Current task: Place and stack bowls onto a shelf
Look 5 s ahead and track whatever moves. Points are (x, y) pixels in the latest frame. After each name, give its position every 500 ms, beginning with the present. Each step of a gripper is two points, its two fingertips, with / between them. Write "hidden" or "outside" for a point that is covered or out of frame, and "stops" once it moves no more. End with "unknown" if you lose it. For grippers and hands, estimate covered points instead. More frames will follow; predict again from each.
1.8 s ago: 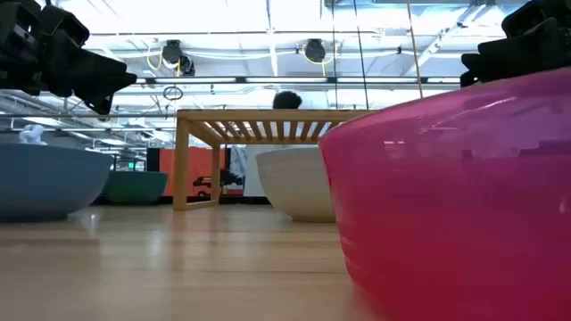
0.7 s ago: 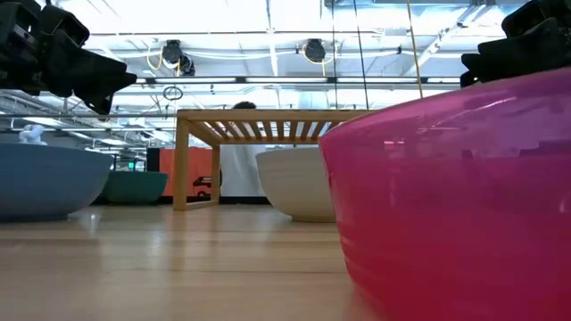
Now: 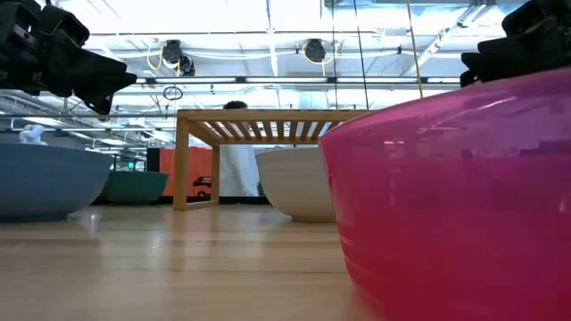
robot's right gripper: (474, 77)/(461, 84) (468, 65)/(457, 74) (449, 70)/(441, 79) (446, 66)/(440, 75) (473, 64)/(467, 72) (502, 116)/(496, 122) (515, 156)/(508, 158) (528, 172)/(521, 172) (536, 182)/(529, 181) (531, 182)/(525, 181) (534, 184)/(529, 184)

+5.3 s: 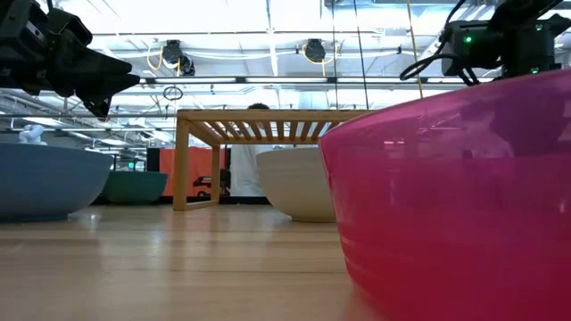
robot's right gripper: (529, 189)/(525, 189) (536, 199)/(532, 199) (530, 192)/(526, 192) (522, 181)/(518, 182) (530, 194)/(526, 194) (523, 189)/(519, 189) (519, 190)/(516, 189) (523, 197)/(521, 195) (528, 204)/(526, 202) (531, 208)/(531, 208) (488, 176)/(488, 176)

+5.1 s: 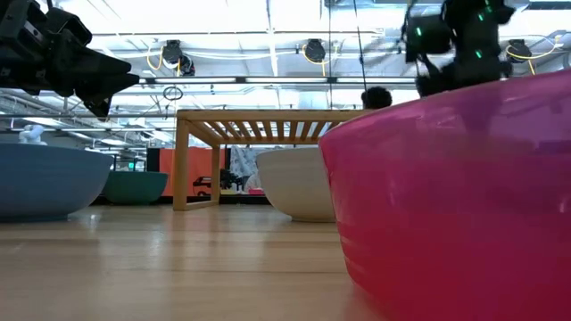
yellow translucent bowl: hidden (435, 82) (375, 65) (356, 74) (350, 86) (343, 99) (341, 103) stops
robot's left gripper: (139, 78)/(130, 68) (139, 78)/(130, 68) (139, 79)/(130, 68) (139, 79)/(130, 68) (139, 79)/(130, 68) (139, 79)/(130, 68) (139, 70)/(131, 59) (133, 16)/outside (130, 6)/outside outside (75, 70)/(75, 60)
robot's right gripper: (469, 157)/(469, 157) (431, 94)/(431, 94) (372, 75)/(372, 75) (361, 95)/(361, 95) (358, 120)/(358, 120) (351, 120)/(352, 121) (350, 106)/(350, 107) (357, 42)/(358, 43) (364, 32)/(365, 33) (367, 7)/(367, 10) outside

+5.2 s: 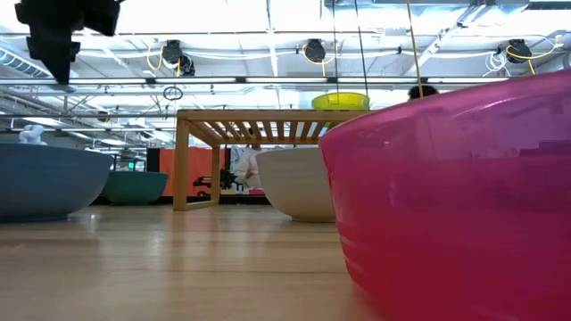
blue-gray bowl: (37, 181) (37, 181) (37, 181) (37, 181) (36, 181) (32, 180) (32, 181) (39, 162) (90, 67) (168, 14) (226, 27)
robot's left gripper: (68, 85)/(67, 76) (84, 111)/(83, 106) (102, 130)/(95, 126) (113, 147)/(99, 143) (112, 167)/(95, 162) (117, 170)/(101, 167) (106, 186)/(89, 183) (87, 189)/(86, 189) (111, 122)/(111, 122) (194, 24)/(194, 23) (218, 50)/(218, 50)

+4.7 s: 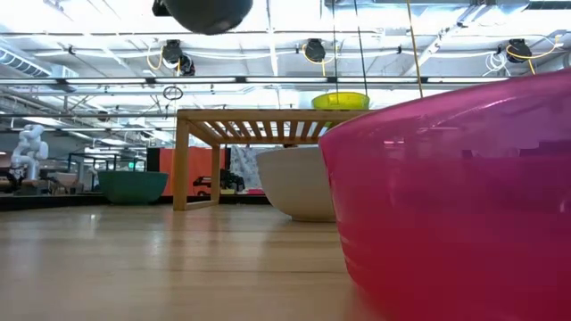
blue-gray bowl: (206, 4) (240, 43) (245, 76) (247, 93) (252, 92) stops
robot's left gripper: (200, 27)/(200, 27) (229, 65)/(229, 65) (229, 96)/(229, 96) (233, 109)/(233, 109) (232, 103)/(234, 100) (222, 58)/(224, 55) outside outside stops
robot's right gripper: outside outside outside outside outside outside (437, 13)/(436, 15) (456, 77)/(454, 78) (502, 99)/(497, 105) (527, 71)/(522, 81) (464, 19)/(453, 40)

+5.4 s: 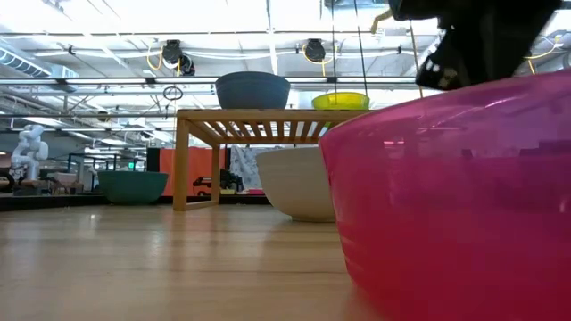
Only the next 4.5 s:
pink translucent bowl: (486, 205) (486, 205) (486, 205) (486, 205) (486, 205) (491, 118) (450, 33) (417, 11) (385, 15) (360, 19)
robot's right gripper: (474, 116)/(462, 130) (414, 110)/(408, 131) (416, 113)/(413, 136) (423, 197)/(422, 213) (420, 218)/(417, 232) (412, 236)/(412, 236) (407, 84)/(407, 84) (397, 45)/(397, 45) (375, 10)/(375, 10) (366, 49)/(366, 49)

